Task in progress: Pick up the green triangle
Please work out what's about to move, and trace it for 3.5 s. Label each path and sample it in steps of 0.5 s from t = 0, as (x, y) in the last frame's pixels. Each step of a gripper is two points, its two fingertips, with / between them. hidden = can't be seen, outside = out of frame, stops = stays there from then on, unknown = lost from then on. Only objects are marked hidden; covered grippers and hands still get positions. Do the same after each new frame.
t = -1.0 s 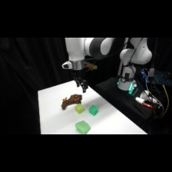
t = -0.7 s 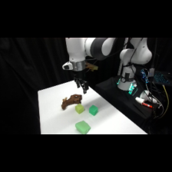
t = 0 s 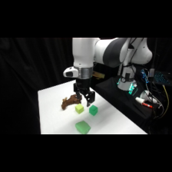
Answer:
light green triangular block: (83, 127) (83, 127) (82, 127) (80, 128) (78, 128) (77, 126) (74, 118) (71, 109)
gripper: (78, 98)/(88, 105) (77, 113)/(88, 122) (77, 121)/(87, 130) (76, 125)/(85, 133) (75, 126)/(80, 132) (76, 126)/(79, 129) (74, 119)/(76, 120) (71, 109)/(72, 110)

